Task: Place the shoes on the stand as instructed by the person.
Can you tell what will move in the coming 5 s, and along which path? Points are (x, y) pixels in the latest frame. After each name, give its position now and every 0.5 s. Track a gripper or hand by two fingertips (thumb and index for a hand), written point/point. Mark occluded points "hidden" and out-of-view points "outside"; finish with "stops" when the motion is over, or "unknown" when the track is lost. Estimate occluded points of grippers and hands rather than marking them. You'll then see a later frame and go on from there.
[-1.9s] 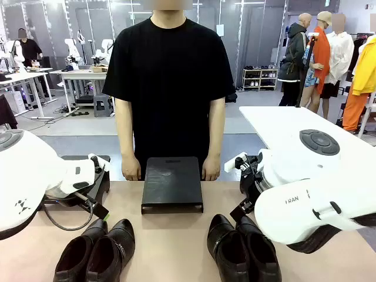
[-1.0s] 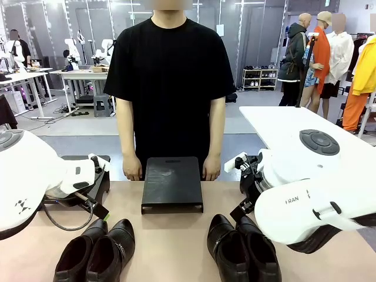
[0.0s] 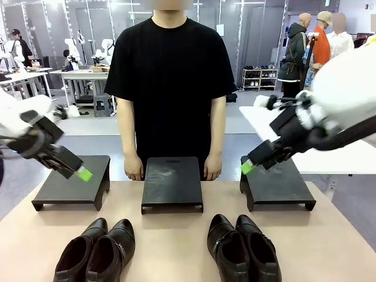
hand on the left: (142, 177)/(139, 181) (143, 177)/(139, 181) (143, 177)/(140, 181) (143, 177)/(140, 181) (149, 174)/(145, 179) (150, 175)/(146, 180) (143, 180)/(139, 185) (129, 180)/(125, 186) (132, 180)/(128, 186) (141, 179)/(137, 185) (153, 177)/(148, 182)
hand on the right: (205, 176)/(209, 180) (206, 176)/(209, 180) (206, 177)/(209, 181) (206, 177)/(209, 181) (209, 175)/(212, 181) (226, 146)/(231, 151) (249, 86)/(264, 83) (226, 136)/(243, 143) (224, 137)/(243, 144) (230, 136)/(248, 144) (233, 134)/(250, 144)
robot's left gripper: (87, 178)/(72, 175) (5, 152)/(14, 166) outside outside stops
robot's right gripper: (264, 168)/(244, 170) (326, 156)/(324, 138) outside outside outside outside outside outside outside outside (348, 169)/(334, 145)

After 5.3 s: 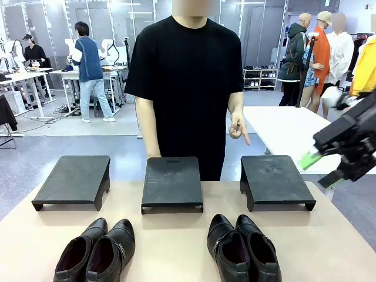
pair of black leather shoes: (244, 251) (244, 251) (244, 251) (244, 251) (244, 251) (244, 251) (244, 251) (245, 244) (264, 215) (293, 184) (300, 183)
hand on the left: (161, 173)/(157, 179) (159, 171)/(155, 176) (157, 169)/(152, 174) (146, 173)/(143, 177) stops
hand on the right: (233, 133)/(249, 145) (231, 133)/(247, 146) (230, 133)/(245, 147) (228, 132)/(246, 144) (226, 131)/(243, 142) (226, 131)/(243, 143) (226, 131)/(244, 142) (227, 130)/(245, 142) (228, 128)/(246, 140) (227, 125)/(244, 137) (224, 123)/(241, 135)
robot's right gripper: (318, 187)/(296, 168) (284, 210)/(255, 202) (268, 232)/(237, 227) (269, 244)/(238, 241) (267, 253)/(235, 252) (255, 262)/(241, 262) (246, 264)/(245, 264) (246, 259)/(243, 259) (267, 218)/(264, 218) (304, 183)/(301, 183) (305, 186)/(302, 186)

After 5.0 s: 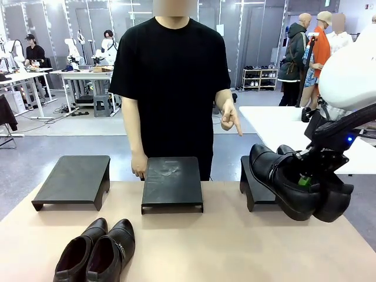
pair of black leather shoes: (300, 183) (303, 167) (292, 162) (283, 163) (277, 165) (275, 167) stops
hand on the left: (147, 174)/(144, 179) (146, 175)/(143, 179) (146, 175)/(143, 179) (146, 175)/(143, 179) (146, 175)/(143, 179) (147, 175)/(144, 179) (147, 173)/(145, 178) (149, 172)/(146, 177) (156, 170)/(152, 175) (165, 168)/(161, 173) (166, 168)/(162, 173)
hand on the right: (224, 123)/(241, 135) (221, 122)/(239, 134) (220, 121)/(238, 132) (220, 121)/(239, 131) (222, 121)/(241, 131) (223, 122)/(242, 132) (224, 121)/(243, 131) (223, 122)/(242, 132) (225, 139)/(238, 146) (229, 166)/(233, 169) (230, 172)/(234, 174)
robot's right gripper: (305, 186)/(302, 186) (307, 172)/(305, 172) (297, 167)/(295, 167) (287, 168)/(285, 168) (280, 169)/(278, 169) (279, 173)/(277, 173) (288, 169)/(269, 170) (290, 166)/(267, 167) (291, 166)/(268, 167) (291, 166)/(268, 167) (291, 162)/(268, 163)

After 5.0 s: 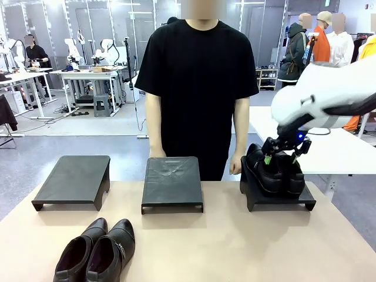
hand on the left: (166, 168)/(162, 173) (159, 168)/(154, 173) (152, 167)/(147, 173) (142, 163)/(136, 164) (88, 64)/(79, 62) (94, 122)/(82, 126) (106, 147)/(89, 154) (109, 146)/(91, 152) (113, 141)/(95, 147) (117, 138)/(98, 145) (117, 138)/(98, 145)
hand on the right: (230, 172)/(234, 174) (221, 174)/(225, 176) (213, 176)/(216, 177) (201, 178)/(205, 180) (198, 176)/(202, 180) (196, 172)/(200, 176) (196, 172)/(201, 176) (201, 176)/(205, 180) (210, 179)/(214, 183) (218, 180)/(222, 183) (218, 180)/(222, 183)
robot's left gripper: outside outside outside outside outside outside outside outside (43, 178)/(27, 189) (65, 218)/(36, 219) (78, 213)/(47, 213)
robot's right gripper: (291, 162)/(268, 163) (328, 163)/(306, 154) (375, 198)/(369, 181) outside stops

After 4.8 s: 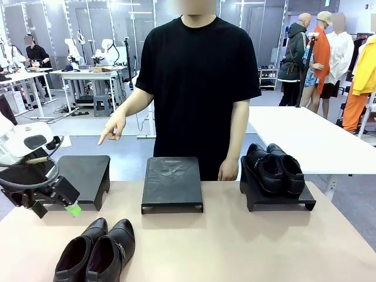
pair of black leather shoes: (95, 254) (95, 254) (95, 254) (95, 254) (95, 254) (95, 254) (95, 254) (94, 253) (85, 225) (71, 204) (68, 200)
robot's left gripper: (75, 214)/(45, 214) (78, 213)/(47, 214) (85, 228)/(53, 228) (94, 245)/(58, 250) (103, 254)/(68, 259) (99, 266)/(81, 268) (91, 273)/(88, 273) (92, 269)/(89, 270) (88, 240)/(85, 240) (68, 211)/(65, 211) (67, 214)/(64, 214)

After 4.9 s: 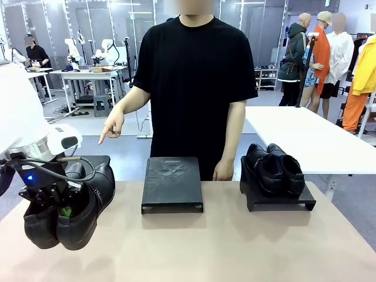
pair of black leather shoes: (70, 206) (58, 180) (62, 168) (66, 166) (71, 170) (73, 173) stops
hand on the left: (117, 136)/(99, 143) (117, 135)/(99, 142) (116, 132)/(98, 140) (114, 130)/(95, 136) (111, 130)/(92, 136) (111, 130)/(92, 137) (113, 130)/(93, 137) (120, 133)/(105, 139) (136, 153)/(128, 157) (143, 170)/(140, 172) (135, 179)/(131, 182)
hand on the right: (214, 180)/(218, 184) (213, 180)/(217, 184) (212, 180)/(216, 184) (213, 180)/(217, 184) (214, 180)/(218, 184) (214, 180)/(218, 184) (213, 180)/(217, 184) (214, 179)/(219, 183) (213, 177)/(216, 181) (209, 175)/(212, 178) (200, 173)/(204, 176)
robot's left gripper: (67, 215)/(64, 215) (55, 185)/(52, 185) (60, 171)/(57, 171) (62, 171)/(59, 171) (67, 177)/(65, 177) (76, 174)/(60, 174) (77, 171)/(58, 170) (78, 169)/(54, 168) (79, 169)/(55, 168) (79, 169)/(55, 169) (66, 157)/(42, 165)

